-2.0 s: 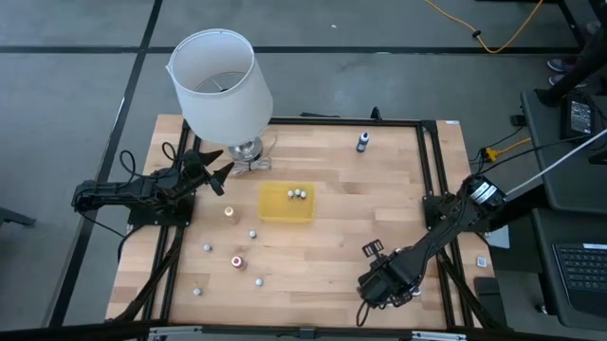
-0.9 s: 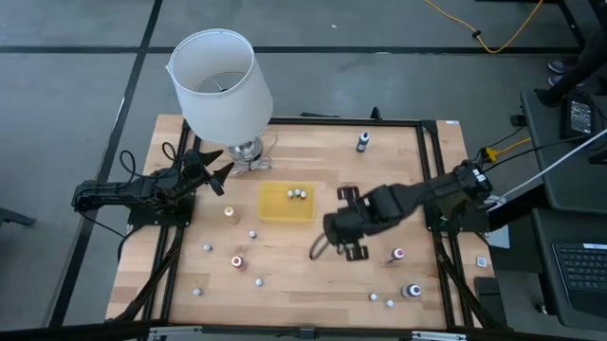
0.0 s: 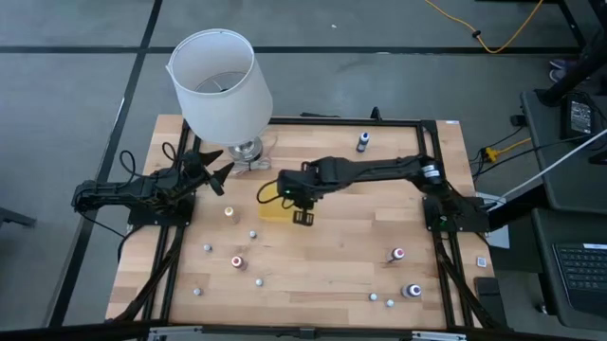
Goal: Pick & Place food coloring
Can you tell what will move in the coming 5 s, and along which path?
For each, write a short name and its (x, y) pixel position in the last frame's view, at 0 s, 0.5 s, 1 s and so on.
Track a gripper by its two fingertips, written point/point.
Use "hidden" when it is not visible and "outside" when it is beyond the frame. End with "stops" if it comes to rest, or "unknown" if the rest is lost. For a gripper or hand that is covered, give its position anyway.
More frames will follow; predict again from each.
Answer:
robot's right gripper: (298, 201)/(299, 197) (295, 201)/(296, 197) (291, 202)/(291, 198) (292, 204)/(292, 200) (296, 203)/(296, 199) (296, 201)/(297, 194) (294, 200)/(295, 191) (294, 195)/(296, 186) (298, 189)/(300, 179) (330, 212)/(330, 198) (374, 263)/(364, 246)

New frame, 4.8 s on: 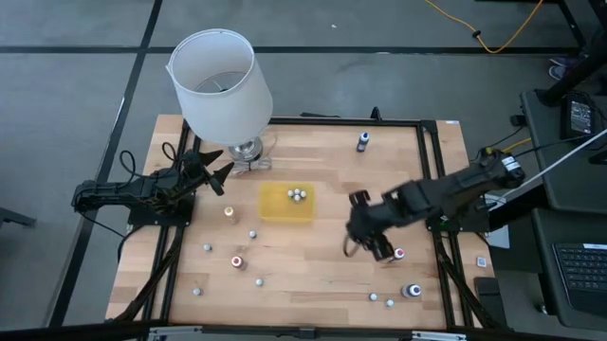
robot's right gripper: (358, 242)/(351, 225) (385, 284)/(373, 268) (383, 302)/(370, 288) (379, 304)/(367, 290) (381, 306)/(370, 292) (379, 305)/(371, 293) (375, 302)/(372, 299) (370, 295)/(368, 291) (360, 278)/(357, 274) (333, 239)/(332, 235) (308, 200)/(308, 196)

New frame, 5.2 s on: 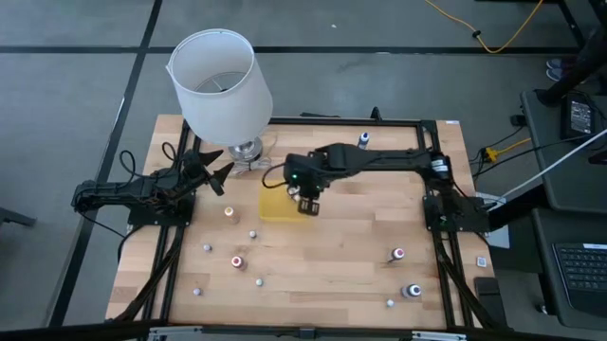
robot's right gripper: (303, 193)/(304, 190) (301, 200)/(302, 196) (300, 203)/(301, 199) (303, 205)/(304, 201) (300, 206)/(302, 199) (299, 201)/(301, 194) (296, 213)/(295, 204) (325, 267)/(320, 257) (363, 316)/(350, 294) (388, 318)/(375, 297) (397, 311)/(386, 291)

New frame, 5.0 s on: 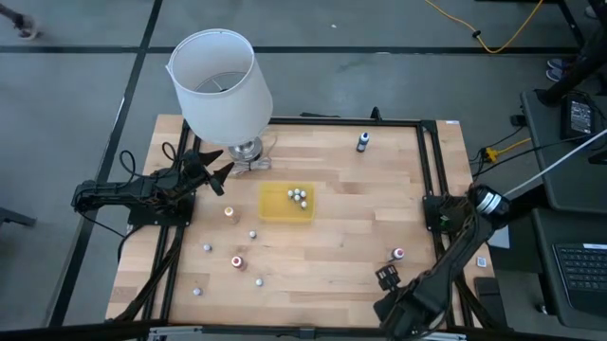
robot's right gripper: (397, 311)/(386, 291) (395, 311)/(386, 291) (394, 312)/(387, 295) (392, 306)/(389, 301) (387, 301)/(384, 296) (356, 269)/(355, 265) (320, 231)/(320, 227) (301, 212)/(301, 209) (297, 208)/(297, 204) stops

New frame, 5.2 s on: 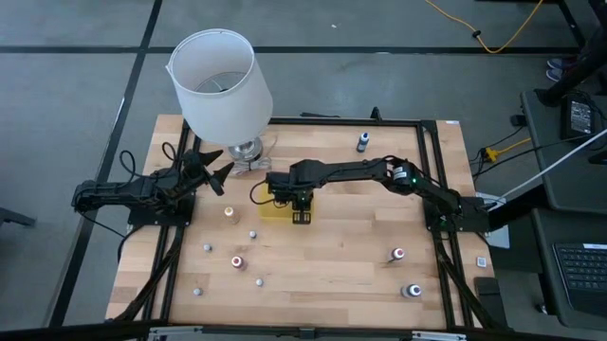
robot's right gripper: (300, 207)/(300, 202) (297, 205)/(298, 196) (297, 201)/(299, 191) (331, 224)/(334, 209) (378, 259)/(376, 239) (405, 268)/(399, 247) (401, 268)/(396, 249) (397, 264)/(392, 245) (398, 259)/(395, 248) (398, 258)/(395, 249) (379, 248)/(378, 239)

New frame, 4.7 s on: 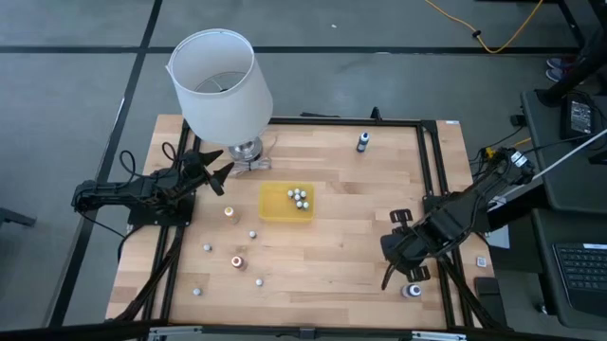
robot's right gripper: (396, 256)/(394, 247) (360, 239)/(359, 230) (317, 218)/(317, 209) (305, 208)/(307, 200) (305, 211)/(306, 203) (303, 215)/(304, 205) (304, 213)/(306, 199) (308, 216)/(309, 200) (358, 250)/(353, 229) (404, 281)/(401, 258) (419, 303)/(413, 279)

